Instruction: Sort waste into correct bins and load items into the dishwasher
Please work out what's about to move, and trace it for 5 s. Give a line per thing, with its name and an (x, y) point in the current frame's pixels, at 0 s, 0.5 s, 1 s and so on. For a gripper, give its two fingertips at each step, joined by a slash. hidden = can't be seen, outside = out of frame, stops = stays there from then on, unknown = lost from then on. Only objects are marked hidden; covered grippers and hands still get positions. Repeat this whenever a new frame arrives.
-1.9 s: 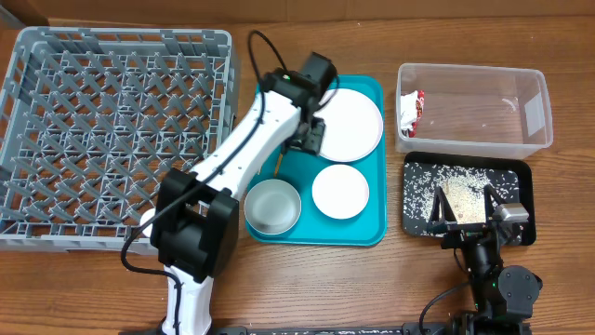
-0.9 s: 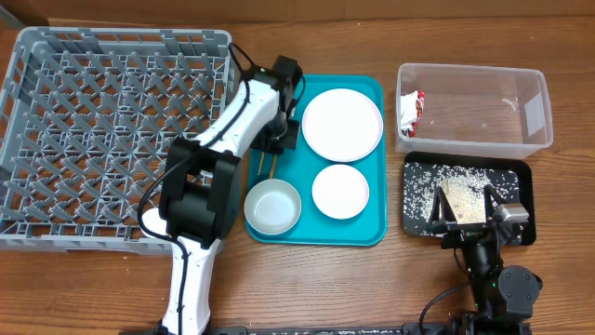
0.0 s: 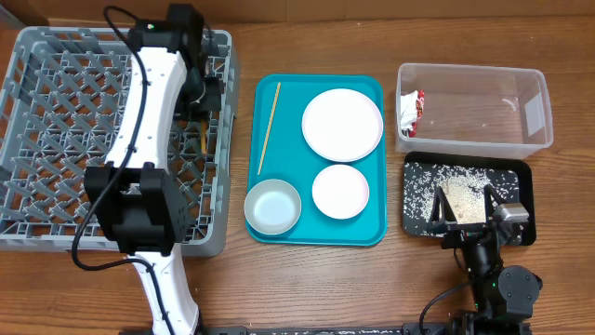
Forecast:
wooden chopstick: (269, 128) (269, 128) (269, 128) (269, 130) (246, 116) (199, 88) hidden hidden hidden hidden hidden
small pink bowl: (340, 192) (340, 192) (340, 192) (339, 191) (337, 191) (337, 191) (337, 191) (337, 191) (337, 191) (329, 185) (284, 146)
robot's left gripper: (203, 118)/(204, 118) (190, 132)/(230, 133) (249, 112)/(266, 115) (262, 139)/(273, 141) (264, 138)/(264, 138) (199, 113)/(202, 112) (196, 130)/(216, 130) (258, 122)/(285, 128) (301, 169)/(323, 179) (307, 187)/(310, 188) (278, 146)/(278, 146)

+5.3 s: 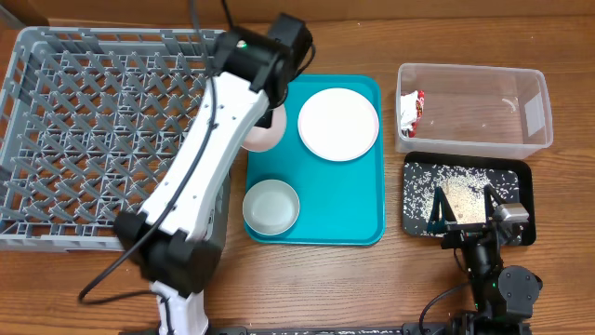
small pink bowl: (258, 122) hidden (163, 111) (160, 122) (159, 129) hidden (160, 130) (160, 131) (161, 132) (162, 133) (185, 109)
robot's left gripper: (223, 114)/(223, 114) (138, 118)/(138, 118) (149, 114)/(149, 114) (151, 114)/(155, 115) (150, 112)/(161, 115) (107, 99)/(154, 77) (113, 138)/(148, 122) (134, 147)/(146, 141) (130, 146)/(151, 136) (140, 144)/(140, 144) (151, 117)/(151, 117)

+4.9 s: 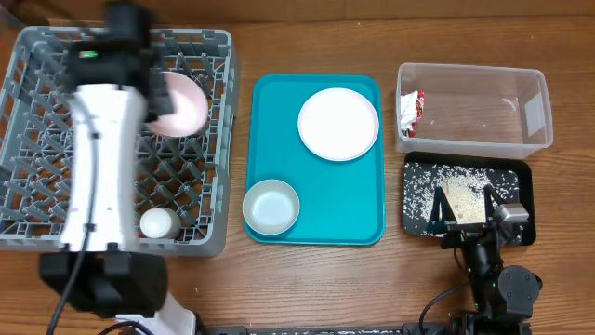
small pink bowl: (177, 104) (173, 108) (161, 107) (163, 113) (166, 117) (173, 118) (190, 132) (196, 138) stops
robot's left gripper: (140, 114)/(140, 114) (149, 109)/(149, 109) (147, 112)/(147, 112) (149, 117)/(149, 117) (149, 119)/(149, 119) (159, 118)/(160, 118) (176, 119)/(196, 126) (231, 109)/(266, 108) (289, 175)/(318, 180) (246, 204)/(277, 204) (234, 209)/(256, 207)

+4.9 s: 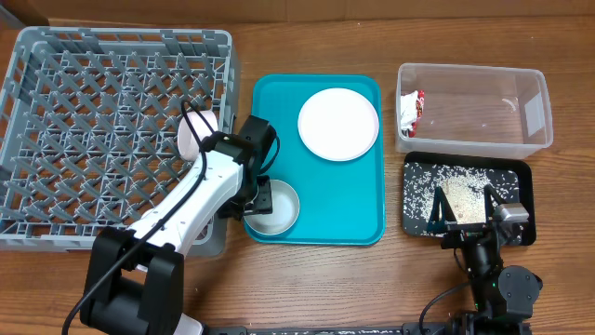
pale grey-green bowl: (271, 207) (271, 207) (261, 177) (201, 140) (154, 120) (134, 117) (146, 117) (166, 128) (172, 131) stops
pale pink plate: (338, 125) (338, 125) (338, 125) (338, 125) (338, 125) (338, 125) (338, 125) (338, 125) (338, 125) (338, 125) (339, 138)
robot's left gripper: (235, 212)/(260, 210) (236, 214)/(250, 213) (231, 178)/(231, 178) (124, 119)/(124, 119) (120, 109)/(120, 109) (124, 118)/(124, 118) (132, 123)/(134, 123) (157, 123)/(177, 127) (237, 86)/(273, 84) (292, 125)/(315, 124) (300, 137)/(300, 137)

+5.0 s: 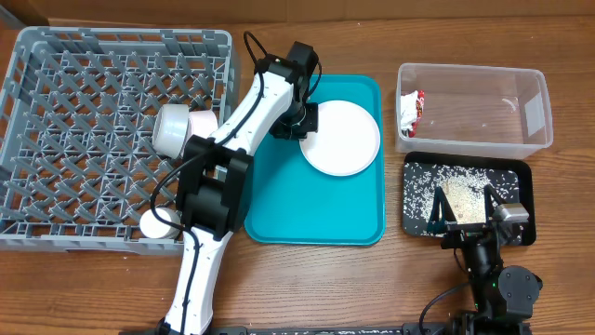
pale pink plate: (339, 138) (258, 93) (112, 90) (111, 95) (115, 101) (124, 109) (128, 112) (123, 109) stops
robot's left gripper: (300, 137)/(300, 137) (199, 91)/(199, 91) (93, 98)/(94, 98) (83, 121)/(83, 121) (99, 105)/(99, 105) (107, 103)/(107, 103) (136, 81)/(172, 97) (163, 82)/(225, 89) (182, 122)/(252, 138) (182, 95)/(249, 103) (164, 162)/(222, 170)

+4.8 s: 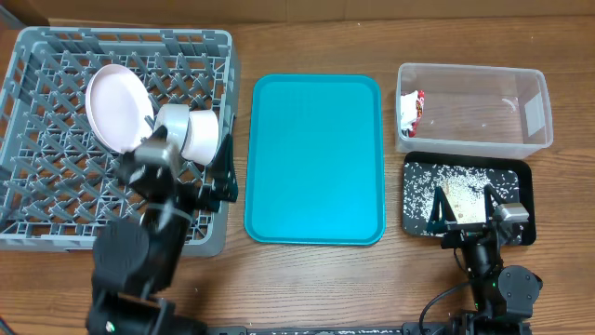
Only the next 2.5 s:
robot's left gripper: (168, 130)/(228, 138) (161, 184)/(215, 189) (177, 188)/(226, 192) (182, 196)/(230, 199) stops

